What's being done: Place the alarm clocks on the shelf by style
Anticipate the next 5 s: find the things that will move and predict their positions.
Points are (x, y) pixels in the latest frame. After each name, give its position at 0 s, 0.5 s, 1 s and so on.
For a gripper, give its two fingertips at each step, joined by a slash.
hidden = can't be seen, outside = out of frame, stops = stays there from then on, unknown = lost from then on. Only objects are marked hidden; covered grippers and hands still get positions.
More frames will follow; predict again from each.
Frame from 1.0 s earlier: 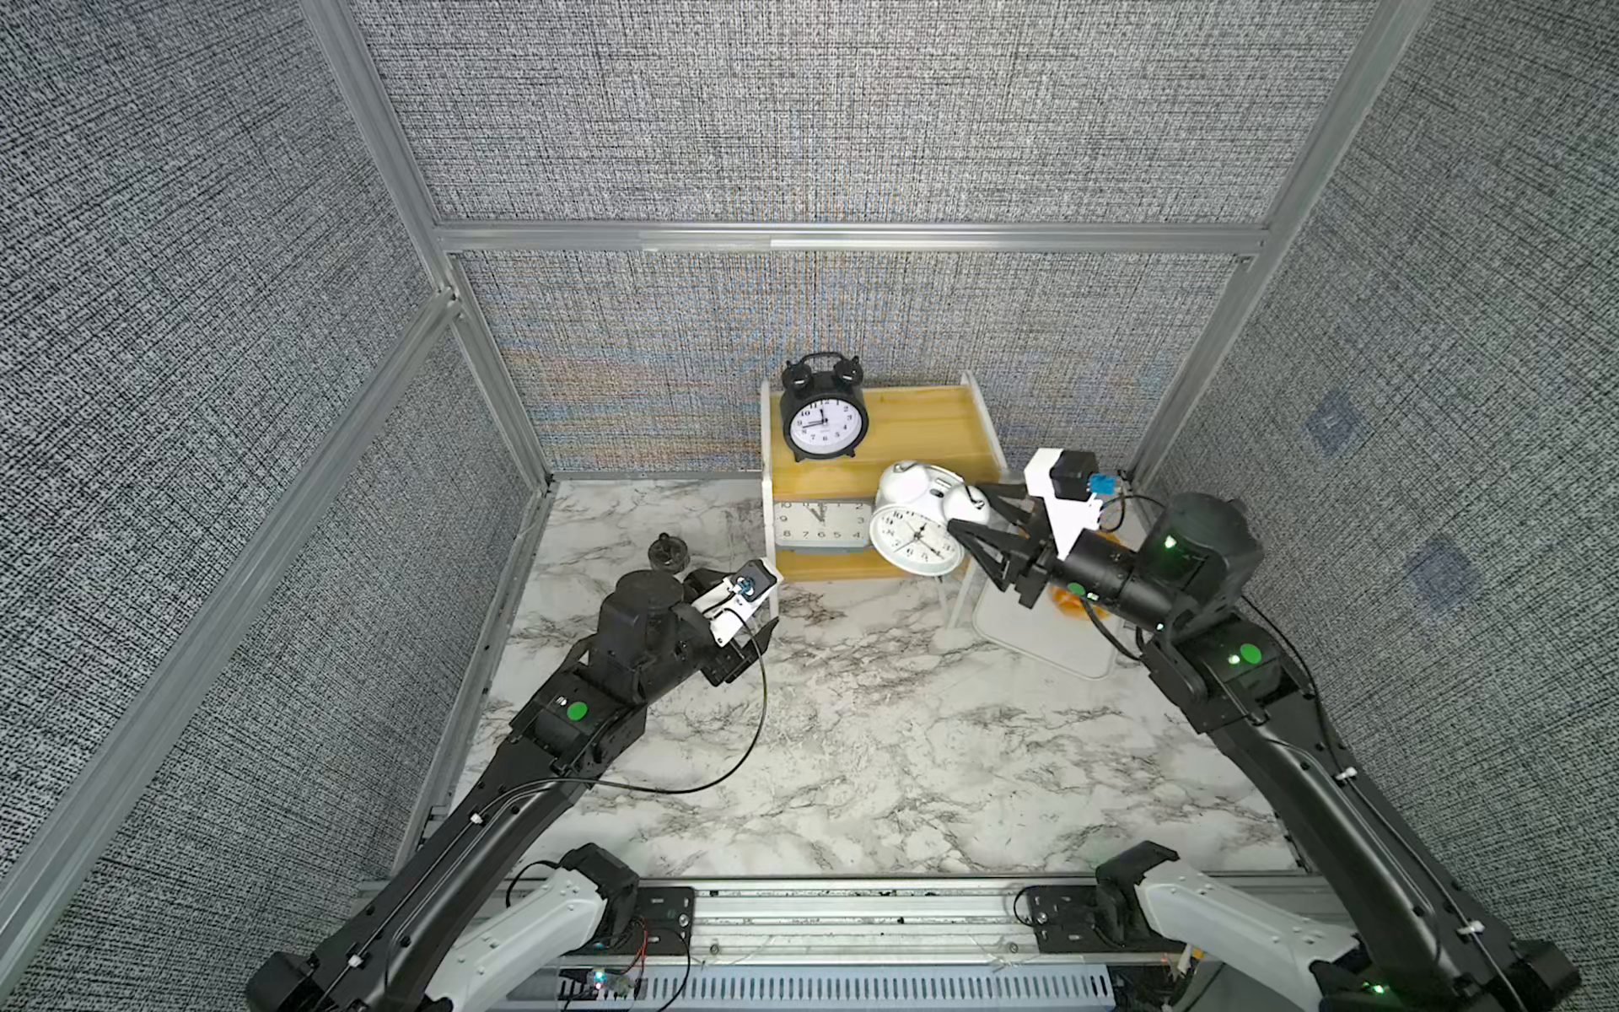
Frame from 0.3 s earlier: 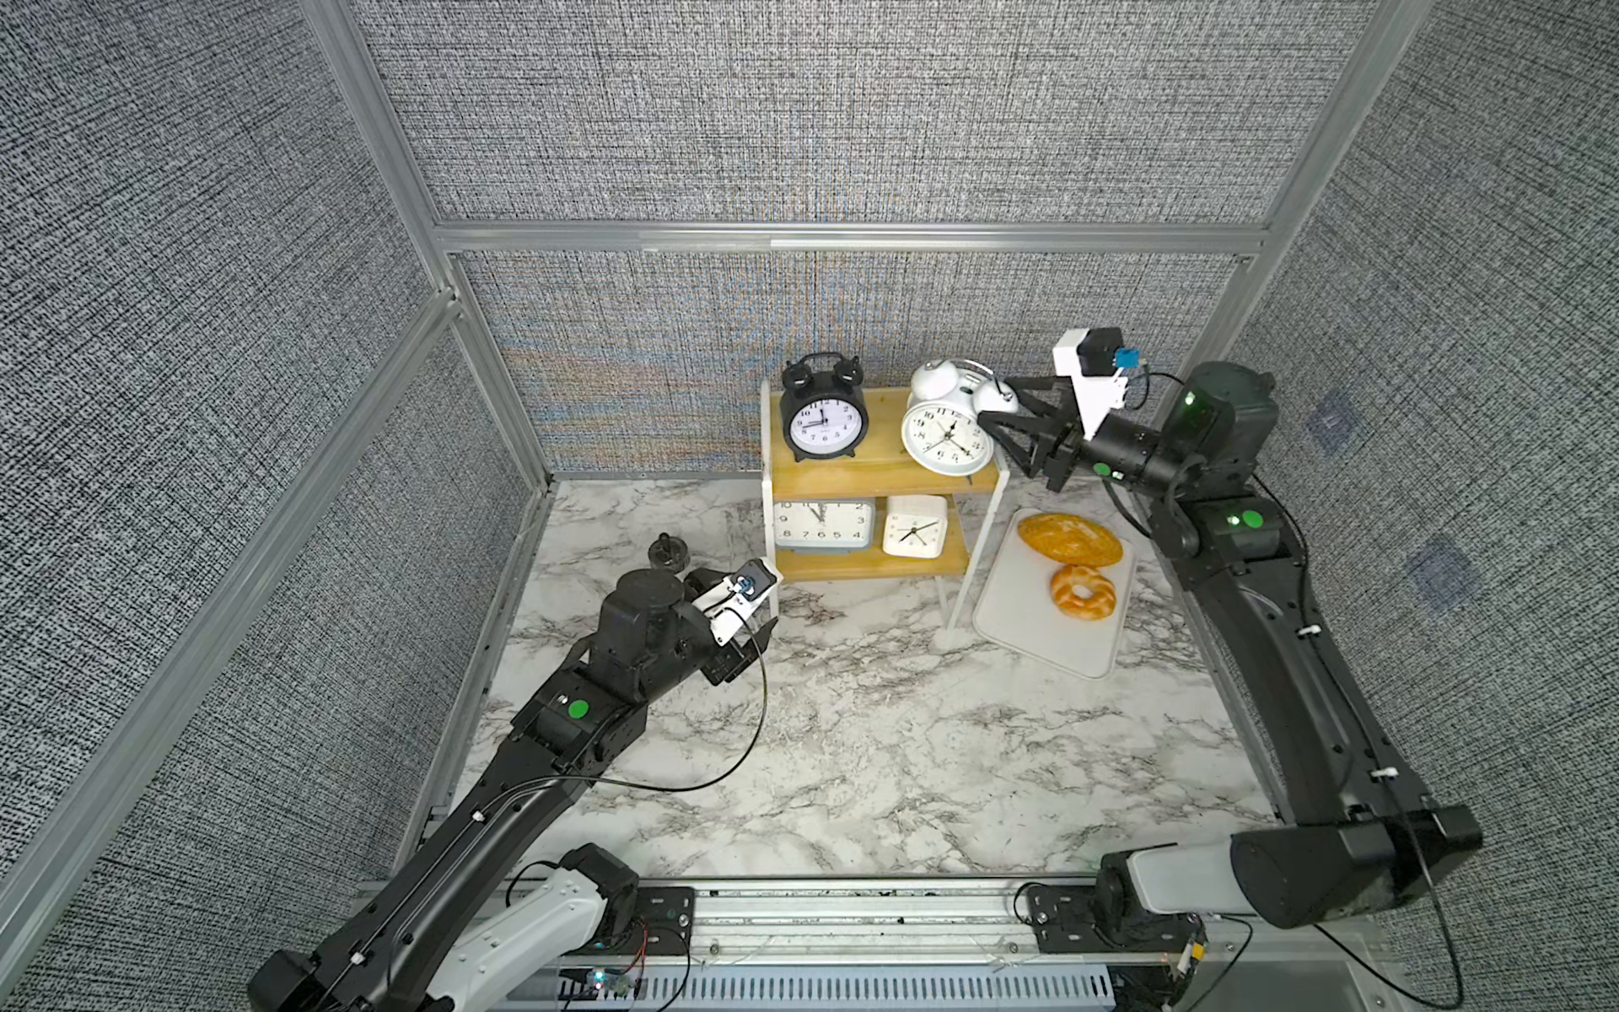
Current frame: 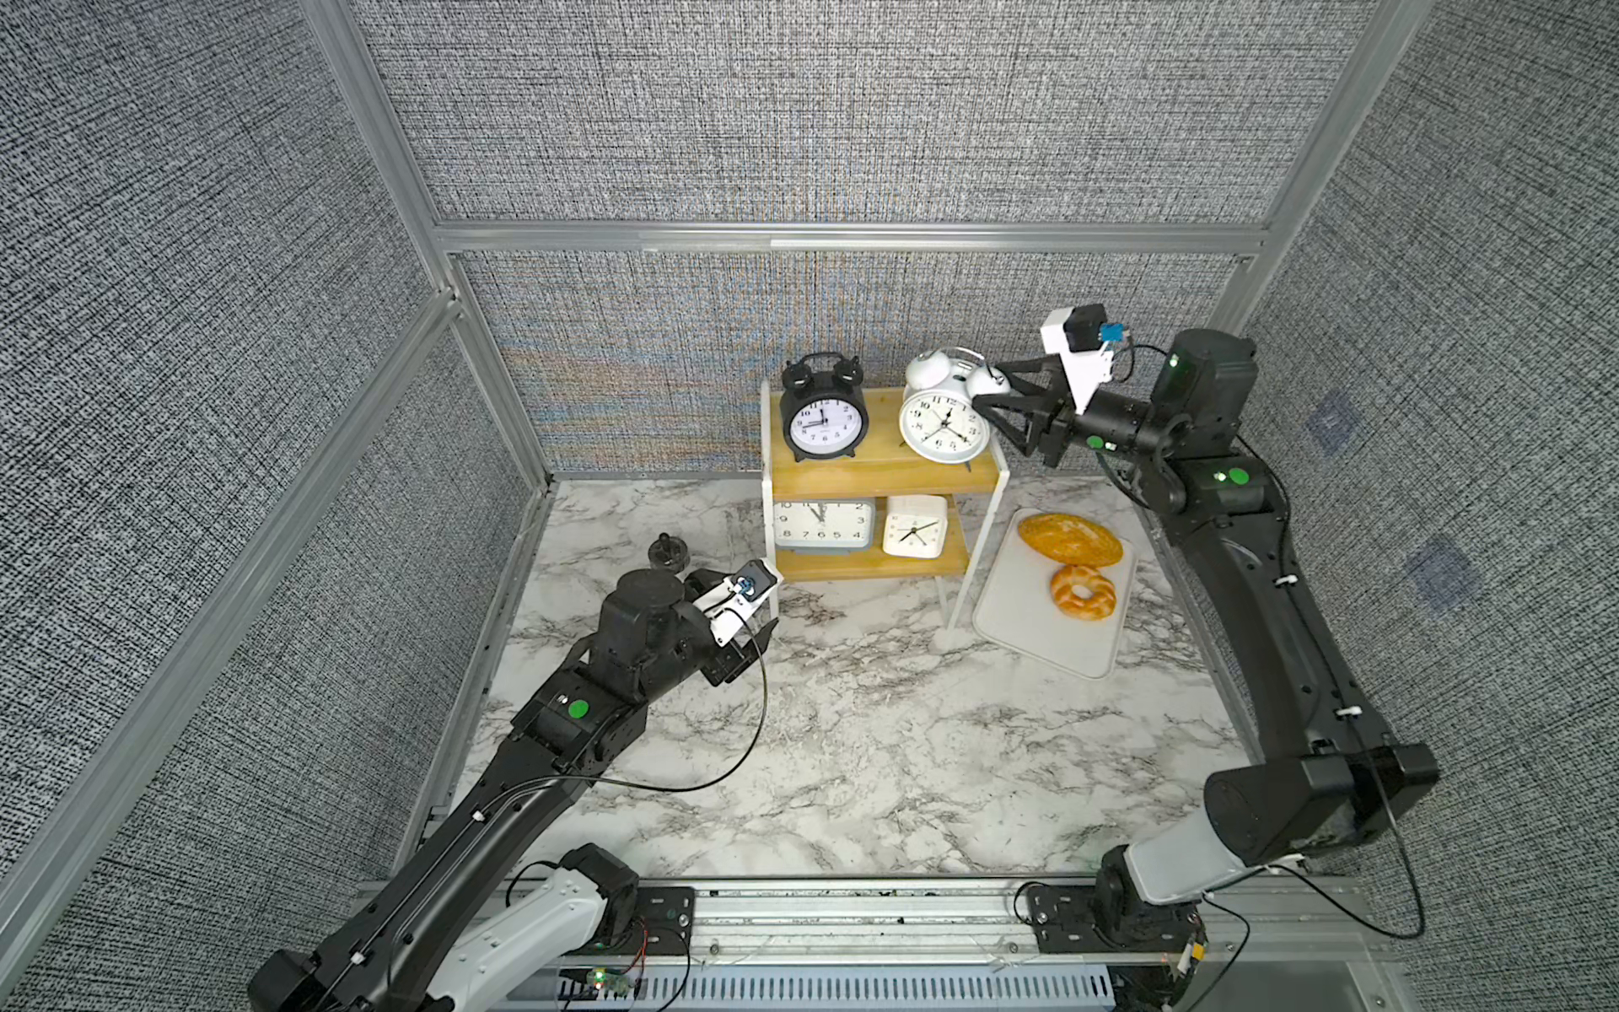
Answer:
robot's right gripper: (975, 399)/(995, 371) (964, 394)/(981, 368) (960, 393)/(976, 367) (960, 393)/(975, 368) (957, 393)/(972, 369) (954, 398)/(975, 363) (959, 407)/(995, 360) (957, 436)/(997, 391) (960, 432)/(1006, 390) (965, 428)/(1015, 387) (971, 424)/(1024, 386)

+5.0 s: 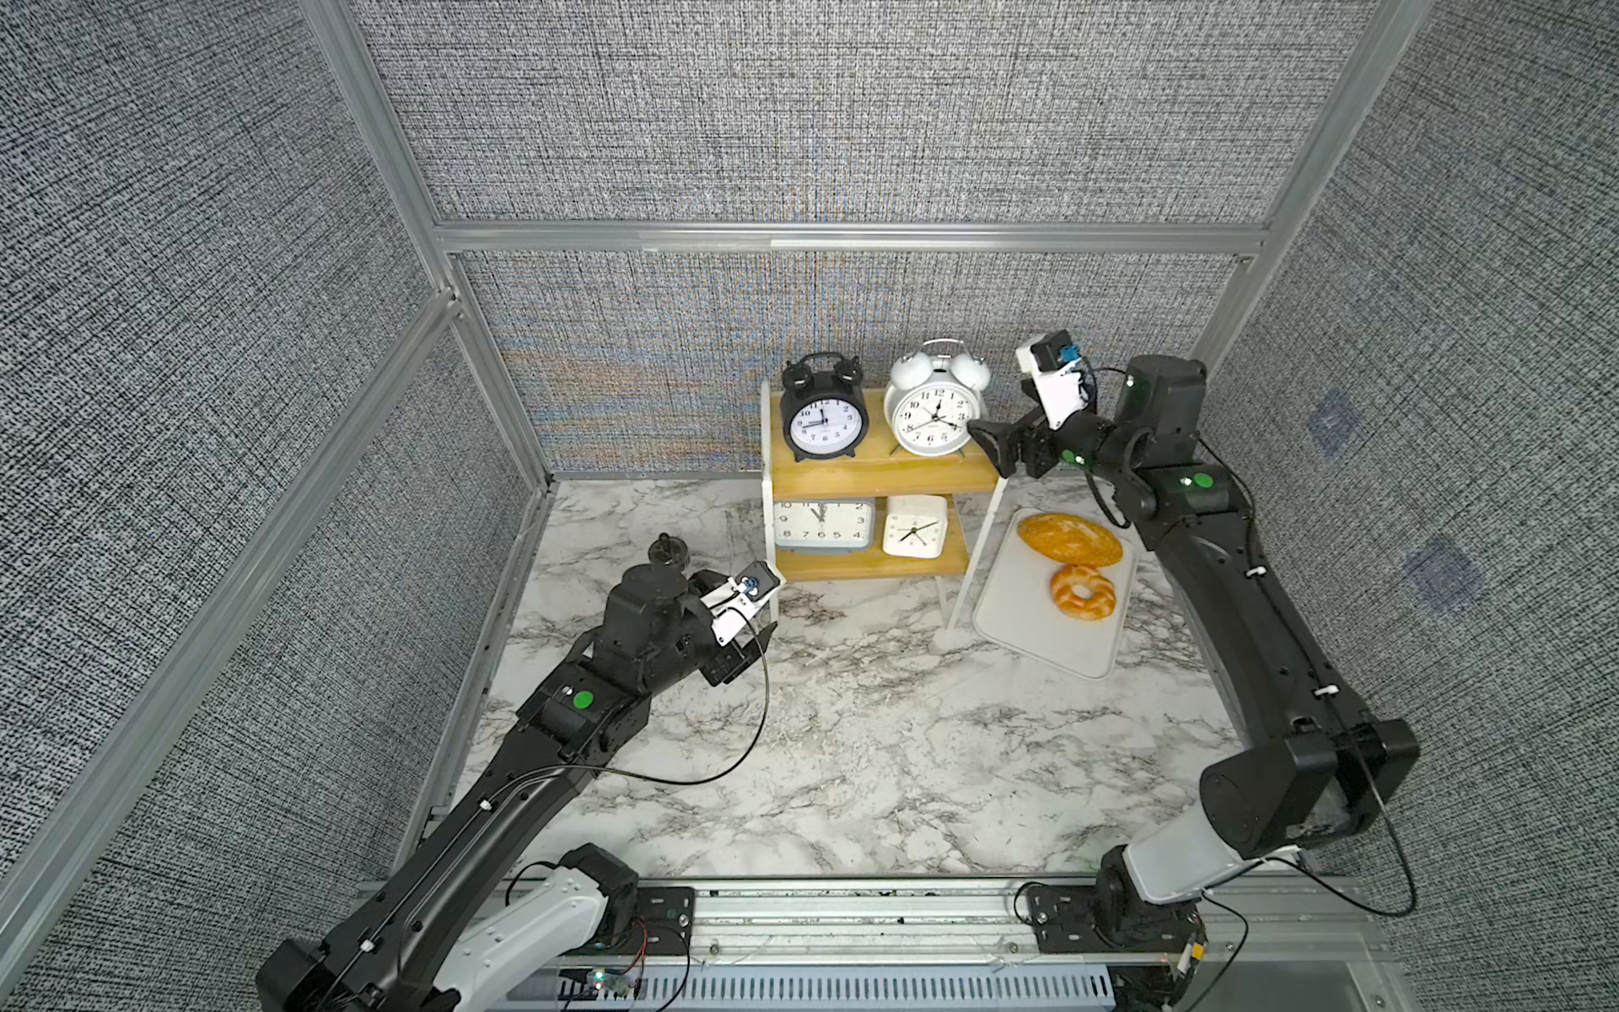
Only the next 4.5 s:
robot's left gripper: (739, 582)/(773, 625) (739, 582)/(773, 625) (739, 582)/(773, 626) (713, 576)/(756, 616) (599, 592)/(675, 603) (561, 636)/(634, 629) (574, 631)/(641, 627) (599, 614)/(662, 611) stops
robot's right gripper: (971, 424)/(1024, 386) (971, 424)/(1024, 386) (979, 447)/(1033, 405) (1019, 506)/(1087, 478) (1074, 580)/(1150, 586) (1091, 615)/(1163, 633) (1074, 616)/(1144, 629) (1065, 612)/(1135, 620) (1045, 614)/(1111, 618) (1034, 605)/(1099, 607)

